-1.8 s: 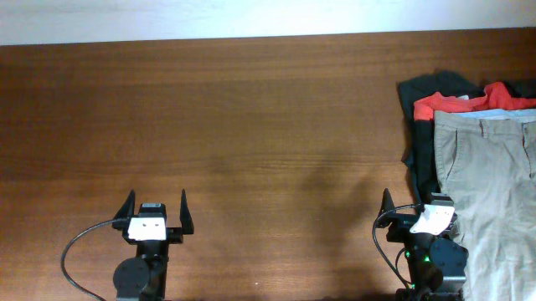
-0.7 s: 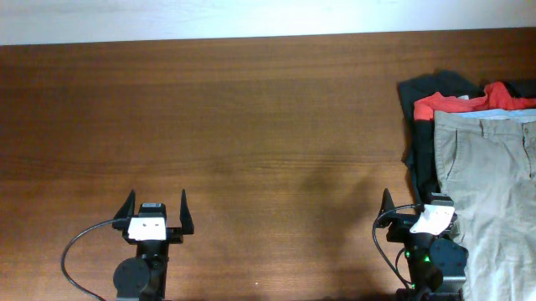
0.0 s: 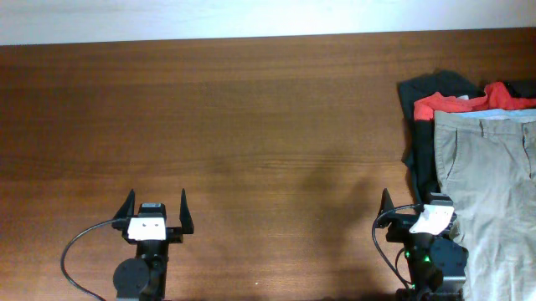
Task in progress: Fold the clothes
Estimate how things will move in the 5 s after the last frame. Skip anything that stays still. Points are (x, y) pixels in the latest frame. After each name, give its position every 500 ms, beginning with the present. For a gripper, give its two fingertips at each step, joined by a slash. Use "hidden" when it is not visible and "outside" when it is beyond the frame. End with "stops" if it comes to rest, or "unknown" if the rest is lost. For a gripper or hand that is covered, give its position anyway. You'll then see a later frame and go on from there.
khaki shorts: (496, 205) (496, 205) (496, 205) (496, 205) (464, 174) (407, 148) (308, 164) (308, 164) (230, 147) (212, 143) (225, 148)
robot's left gripper: (134, 191)/(181, 190) (117, 162)/(170, 162) (143, 105)/(189, 111) (151, 119)/(191, 118) (152, 119)/(191, 118) (87, 87)/(134, 80) (177, 82)/(214, 91) (231, 114)/(255, 131) (134, 132)/(134, 132) (94, 98)/(115, 95) (95, 98)/(118, 94)
robot's right gripper: (385, 191)/(428, 194) (377, 164)/(421, 161) (386, 129)/(426, 139) (425, 157)/(453, 170) (456, 163)/(457, 164) (292, 90)/(298, 88) (355, 87)/(408, 87) (377, 119)/(430, 122) (349, 114)/(396, 117) (261, 180)/(292, 171) (274, 223)/(312, 198)

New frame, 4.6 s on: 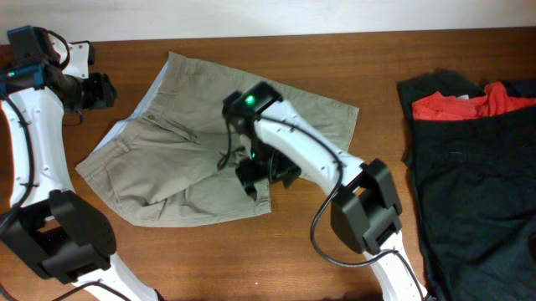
khaki shorts: (213, 143) (228, 149) (243, 155) (258, 161) (263, 171) (266, 169) (278, 161) (278, 160) (280, 158) stops
robot's left gripper: (95, 98)/(116, 95) (95, 97)/(119, 94) (98, 97)/(123, 93) (101, 96)/(128, 92) (138, 96)/(165, 97) (143, 97)/(170, 98) (82, 119)/(124, 112) (162, 232)/(187, 219) (166, 237)/(176, 231) (180, 221)/(180, 221) (179, 218)/(179, 218)
robot's right gripper: (255, 198)/(285, 186) (270, 211)/(307, 192) (256, 208)/(272, 209) (362, 241)/(362, 241) (354, 192)/(382, 202) (369, 179)/(370, 180) (399, 143)/(423, 154) (389, 165)/(418, 183) (389, 164)/(419, 181) (394, 224)/(416, 246) (392, 254)/(393, 254)

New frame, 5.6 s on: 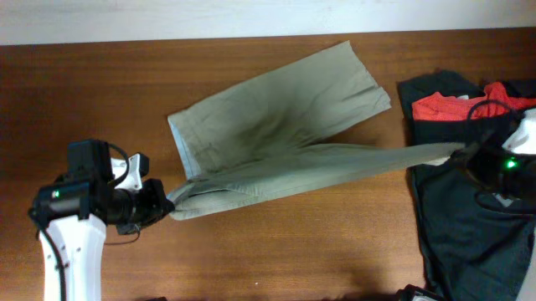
khaki shorts: (289, 140) (287, 147) (287, 140) (278, 140) (278, 140) (258, 152) (249, 157) (250, 161) (250, 161) (250, 162) (251, 165)
robot's left gripper: (170, 207)/(170, 207) (163, 183)/(163, 183) (161, 150)/(163, 149) (133, 178)/(164, 167) (170, 196)/(180, 193) (145, 195)/(145, 195) (135, 186)/(135, 186) (131, 185)/(131, 185) (131, 185)/(131, 185) (129, 187)/(129, 187) (125, 175)/(145, 165)
robot's right gripper: (456, 154)/(456, 155) (403, 91)/(403, 91) (386, 70)/(386, 70) (391, 110)/(412, 124) (385, 142)/(385, 142) (389, 144)/(395, 148) (357, 188)/(358, 188) (352, 192)/(363, 196) (362, 187)/(375, 195) (373, 195)/(381, 198) (348, 121)/(359, 125)

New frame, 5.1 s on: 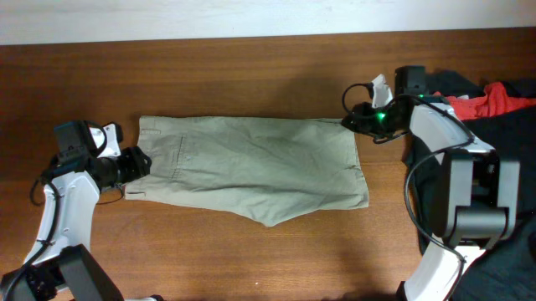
khaki shorts: (251, 166) (255, 162) (259, 161) (269, 164) (276, 165) (281, 166) (272, 161) (259, 154) (254, 150) (257, 150) (260, 150)
robot's left gripper: (130, 170)/(150, 162) (155, 169)/(174, 165) (178, 131)/(190, 131) (171, 157)/(183, 156) (152, 165)/(178, 158) (187, 167)/(199, 163) (142, 130)/(142, 130) (215, 125)/(215, 125) (255, 135)/(255, 135) stops
robot's right gripper: (342, 122)/(354, 126) (353, 110)/(353, 110) (346, 140)/(350, 142) (369, 198)/(369, 198) (322, 169)/(324, 170) (310, 187)/(311, 188) (313, 178)/(313, 178) (327, 175)/(327, 175) (330, 171)/(331, 171) (326, 167)/(326, 167) (312, 184)/(312, 184)

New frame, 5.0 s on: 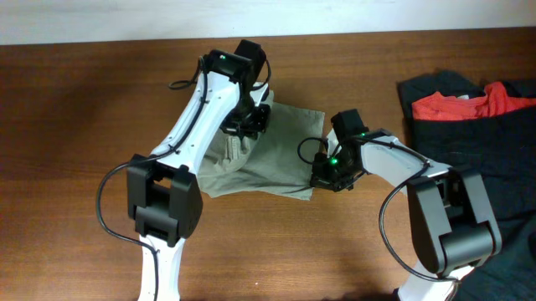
khaki shorts: (260, 150) (270, 148) (268, 144) (276, 140) (278, 140) (285, 147) (285, 147) (286, 151) (284, 139) (271, 135) (272, 135)
robot's left gripper: (255, 137)/(255, 137) (276, 135)/(301, 142) (223, 128)/(248, 132) (231, 148)/(253, 152) (220, 144)/(245, 147) (219, 143)/(244, 146) (229, 142)/(251, 143) (232, 151)/(247, 152) (245, 160)/(247, 161) (220, 139)/(245, 135) (229, 150)/(257, 141)
robot's right gripper: (312, 184)/(312, 184) (315, 189)/(315, 189) (315, 145)/(332, 150) (334, 119)/(334, 119) (305, 148)/(314, 149) (322, 198)/(323, 199) (323, 169)/(327, 170) (320, 187)/(322, 188) (321, 165)/(325, 166) (312, 177)/(315, 177) (309, 159)/(310, 159)

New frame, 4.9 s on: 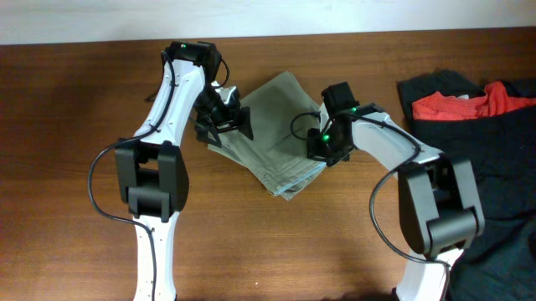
khaki shorts: (271, 135) (274, 135) (195, 99) (120, 109) (95, 123) (104, 121) (107, 122) (107, 124) stops
robot's left gripper: (222, 144)/(252, 138) (258, 168)/(282, 151) (250, 146)/(251, 145) (93, 126)/(95, 124) (78, 137)/(78, 137) (135, 135)/(140, 134) (107, 102)/(152, 98) (122, 116)/(176, 124) stops
robot's right gripper: (309, 156)/(311, 156) (309, 158)/(310, 159) (313, 155)/(314, 155) (320, 133)/(320, 133) (321, 135)/(321, 135) (351, 112)/(352, 112) (372, 103)/(404, 97) (407, 158)/(469, 143) (408, 146)/(468, 144) (382, 185)/(426, 188) (381, 179)/(424, 182)

